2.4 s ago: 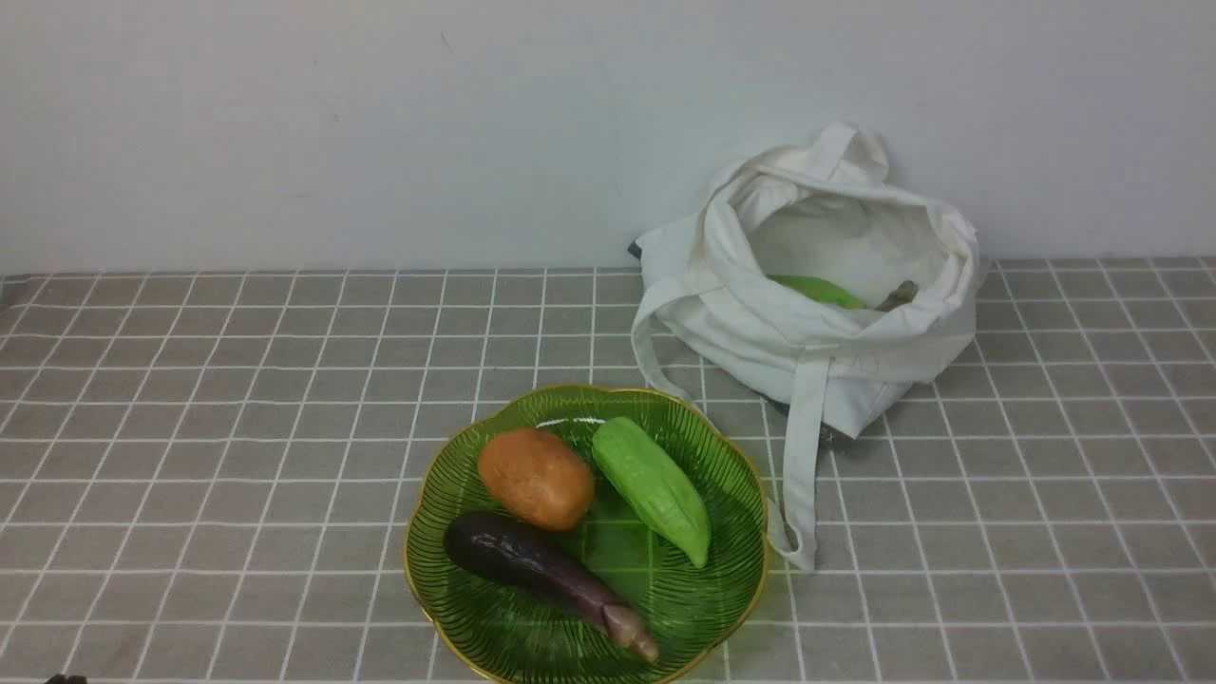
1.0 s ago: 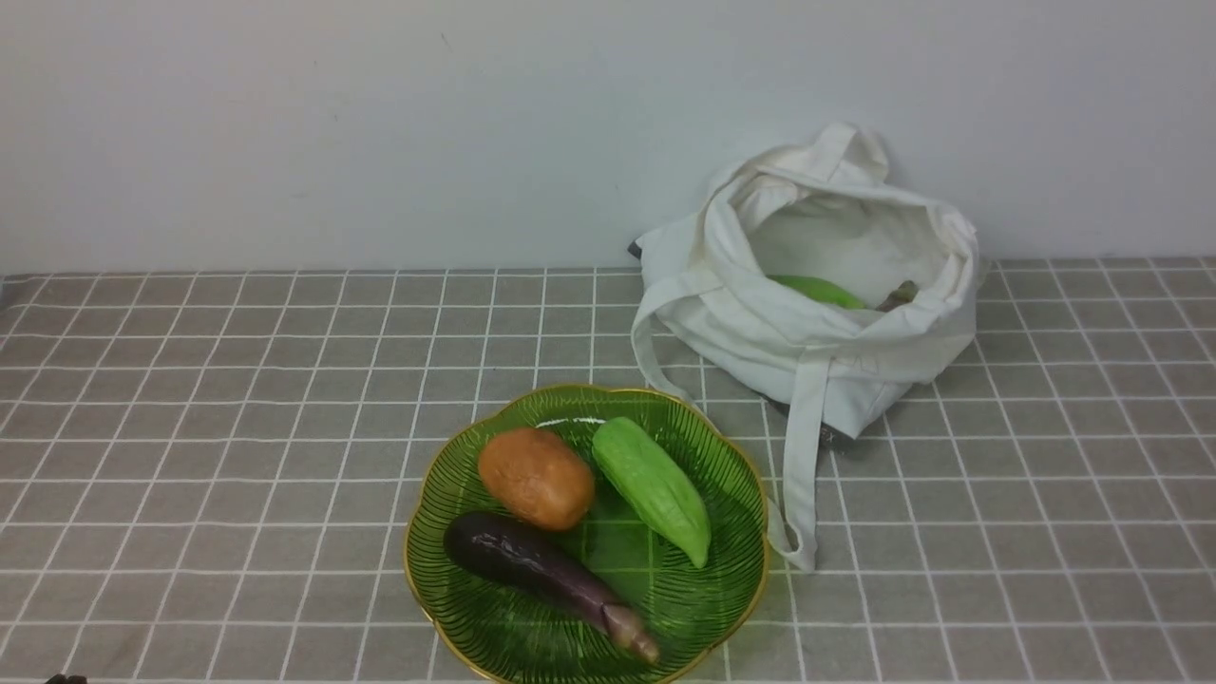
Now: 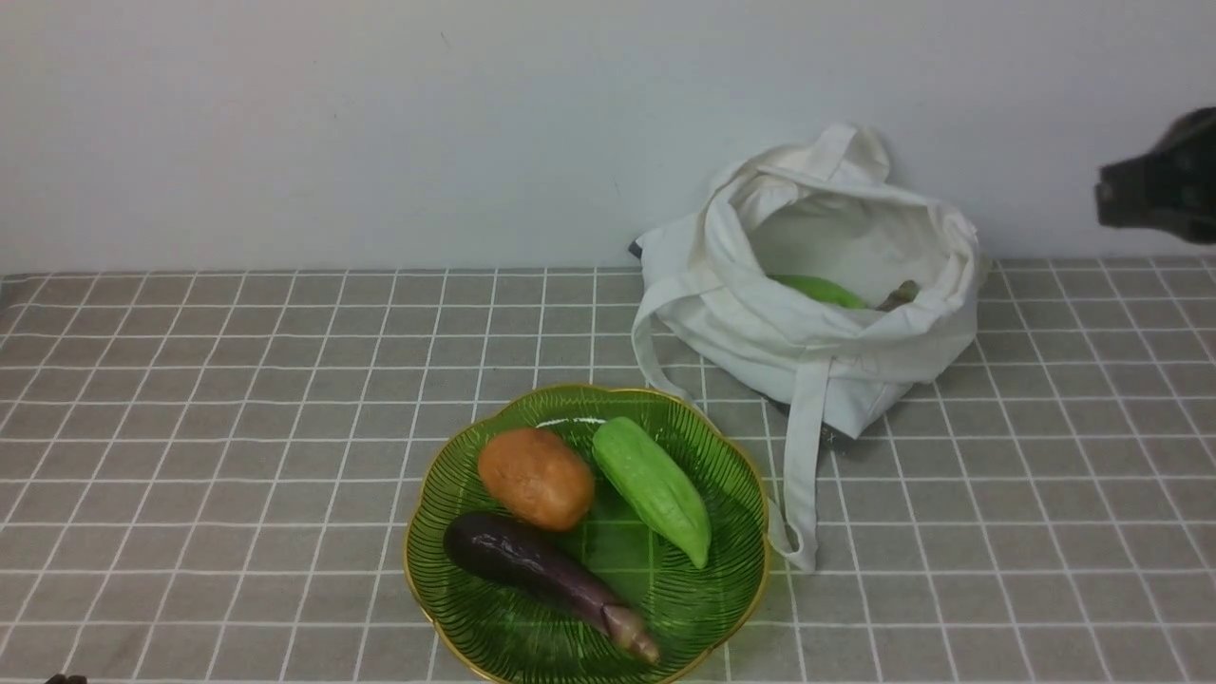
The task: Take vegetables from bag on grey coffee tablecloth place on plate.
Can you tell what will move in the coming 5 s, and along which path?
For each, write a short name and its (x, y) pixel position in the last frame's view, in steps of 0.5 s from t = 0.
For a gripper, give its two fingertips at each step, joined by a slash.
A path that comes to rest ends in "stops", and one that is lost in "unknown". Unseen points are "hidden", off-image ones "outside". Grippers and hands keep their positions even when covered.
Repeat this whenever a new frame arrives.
green gourd: (819, 302) (819, 302) (819, 302) (807, 298) (798, 296) (796, 296) (796, 293) (792, 236) (787, 180) (621, 408) (604, 530)
robot's right gripper: (1130, 204)/(1130, 204) (869, 221)/(870, 221) (810, 288)/(856, 266) (813, 319)/(855, 301) (878, 214)/(878, 214) (794, 243)/(816, 235) (763, 297)/(814, 277) (837, 287)/(880, 270) (835, 208)/(883, 196) (618, 412)/(665, 389) (610, 503)/(682, 465)

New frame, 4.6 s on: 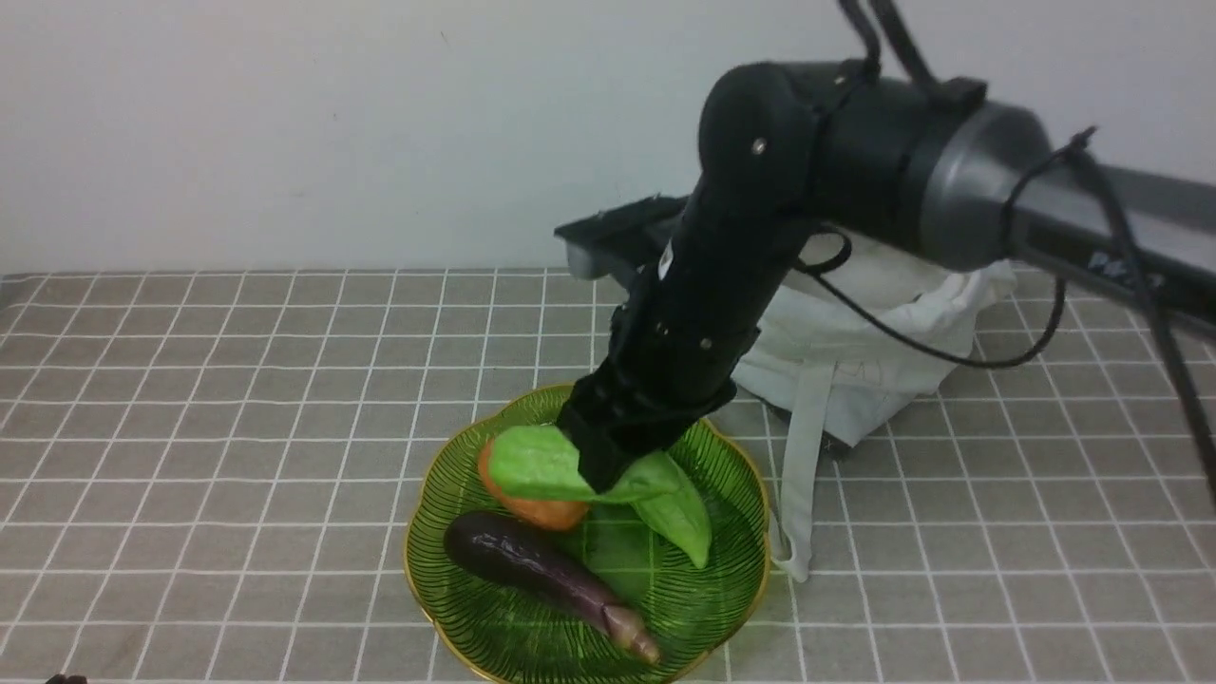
green gourd: (580, 467) (610, 545) stops
robot's right gripper: (598, 470)/(643, 444) (607, 481)/(682, 443) (914, 43)/(934, 36) outside outside outside outside outside outside stops

